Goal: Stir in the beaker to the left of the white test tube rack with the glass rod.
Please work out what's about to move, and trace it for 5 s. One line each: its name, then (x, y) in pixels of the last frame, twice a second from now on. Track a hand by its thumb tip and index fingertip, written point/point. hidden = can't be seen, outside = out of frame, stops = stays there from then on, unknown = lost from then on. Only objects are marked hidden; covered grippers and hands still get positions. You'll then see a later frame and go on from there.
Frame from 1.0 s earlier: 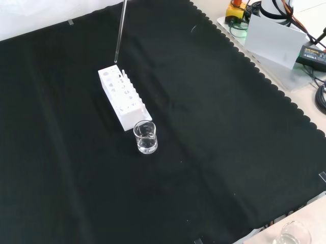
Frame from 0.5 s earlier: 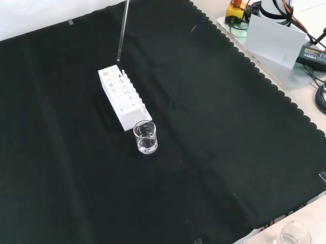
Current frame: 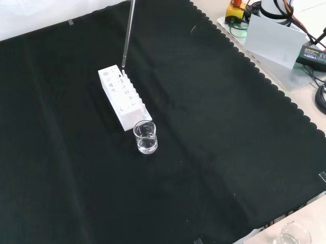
glass rod: (130, 19) (140, 34) (148, 48) (151, 61) (148, 71) (146, 80) (147, 89) (150, 97) (150, 104) (146, 111) (137, 108)
white five-fingered robot hand: outside (151, 2)/(144, 2) (159, 15)/(151, 14) (162, 29)/(153, 29) (158, 40)/(150, 41) (155, 51)/(147, 52) (155, 62)/(147, 64) (159, 70)/(150, 73) (157, 79)/(149, 82) (152, 88)/(144, 91) (140, 85)/(132, 88)

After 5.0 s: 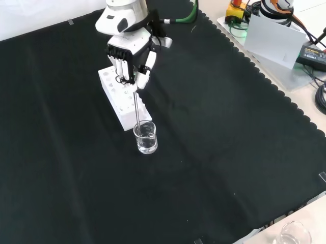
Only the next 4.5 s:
glass rod: (137, 108) (143, 105) (149, 112) (138, 114) (137, 104) (138, 107) (139, 111) (141, 112) (147, 105) (151, 100)
white five-fingered robot hand: (140, 85)/(132, 88) (147, 81)/(139, 84) (153, 89)/(146, 94) (141, 91)/(133, 95) (140, 80)/(132, 83) (141, 84)/(133, 87) (142, 88)/(134, 91) (144, 89)/(136, 93) (151, 80)/(144, 84) (157, 72)/(150, 76)

